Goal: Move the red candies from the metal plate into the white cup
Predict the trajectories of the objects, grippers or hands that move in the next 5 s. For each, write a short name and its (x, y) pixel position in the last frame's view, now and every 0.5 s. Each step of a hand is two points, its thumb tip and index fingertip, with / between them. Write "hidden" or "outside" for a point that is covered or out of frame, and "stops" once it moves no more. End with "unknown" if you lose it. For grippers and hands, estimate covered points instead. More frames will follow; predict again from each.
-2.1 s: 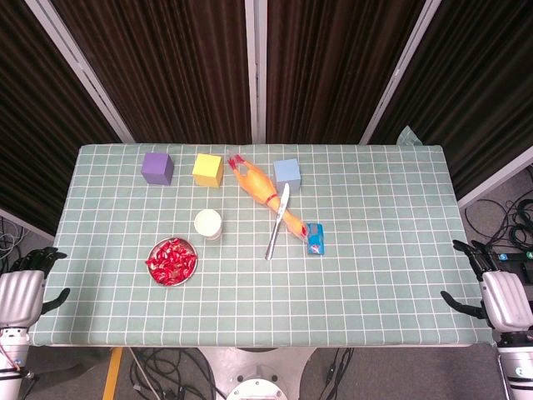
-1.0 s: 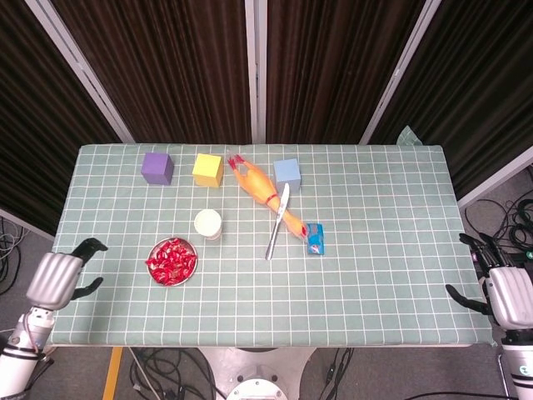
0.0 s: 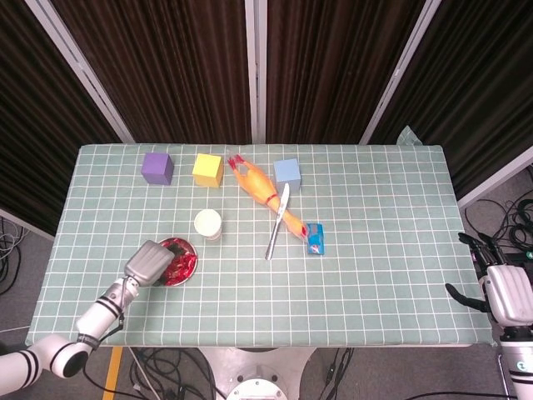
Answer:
red wrapped candy: (176, 262) (178, 262) (178, 260) (184, 241) (208, 220) (207, 223) (209, 227) stops
left robot hand: (167, 277)/(181, 252) (172, 273)/(186, 253) (172, 273)/(182, 254) (177, 252)/(188, 233) (202, 227)/(212, 210) (200, 223)/(211, 206) (194, 231)/(207, 213) (176, 263)/(189, 239) (176, 272)/(183, 246) (174, 271)/(182, 250) (173, 268)/(182, 251)
right robot hand: (446, 285)/(459, 234) (447, 285)/(461, 235) (448, 285)/(461, 235) (450, 286)/(462, 236) (455, 286)/(469, 236) (455, 285)/(470, 236) (454, 285)/(468, 235) stops

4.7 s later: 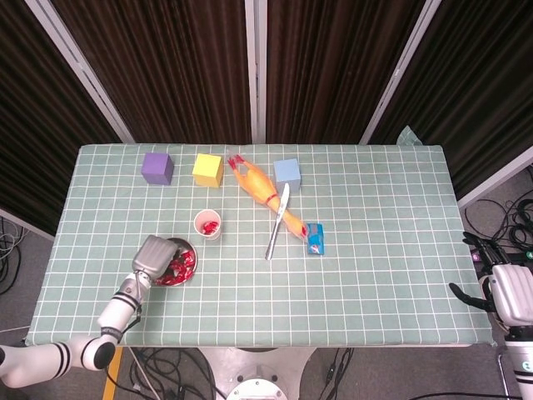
red wrapped candy: (177, 261) (177, 258) (193, 235) (205, 219) (209, 223) hidden hidden (212, 223) stops
red wrapped candy: hidden hidden hidden hidden hidden (156, 248) hidden hidden (167, 245) (167, 246) (164, 250)
left robot hand: (172, 270)/(181, 253) (173, 267)/(182, 250) (188, 241)/(197, 224) (199, 221)/(208, 206) (205, 226)/(215, 211) (211, 228)/(220, 210) (206, 226)/(216, 205) (190, 228)/(200, 208) (162, 253)/(172, 234) (158, 263)/(167, 244) (158, 261)/(167, 245)

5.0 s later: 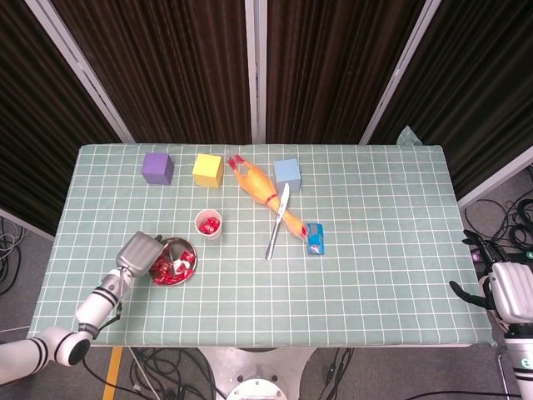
red wrapped candy: (164, 250) (172, 254) (188, 242) (206, 226) (210, 222) (206, 222) stops
red wrapped candy: (164, 267) (171, 267) (173, 267) (173, 267) (173, 267) (173, 267) (173, 267) (175, 267) (176, 267) (177, 264) (191, 238)
red wrapped candy: (156, 265) (162, 269) (165, 271) (166, 272) (166, 272) (166, 272) (166, 272) hidden hidden hidden hidden
left robot hand: (158, 261)/(167, 245) (166, 264)/(176, 249) (183, 250)/(193, 234) (202, 232)/(212, 215) (207, 227)/(216, 210) (200, 227)/(211, 208) (178, 260)/(190, 237) (169, 277)/(183, 254) (170, 276)/(184, 257) (171, 273)/(182, 258) (183, 242)/(192, 229)

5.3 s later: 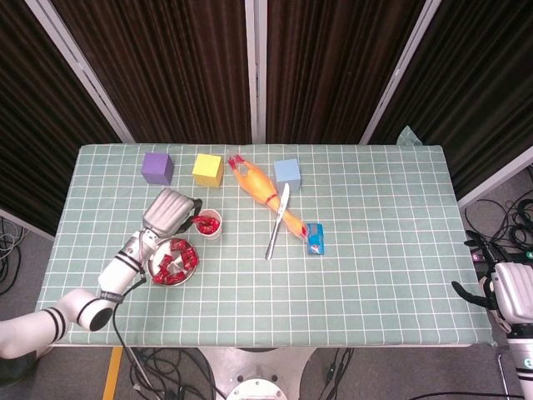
red wrapped candy: (166, 262) (166, 262) (166, 262) (166, 262) (167, 262) (168, 264) (170, 260) (179, 244) (205, 223) stops
left robot hand: (192, 222)/(198, 211) (197, 222)/(208, 204) (179, 224)/(191, 205) (162, 260)/(171, 239) (161, 269)/(171, 250) (164, 271)/(176, 253) (168, 266)/(177, 251) (179, 249)/(185, 234) (204, 227)/(209, 213) (196, 228)/(208, 208) (139, 231)/(146, 200)

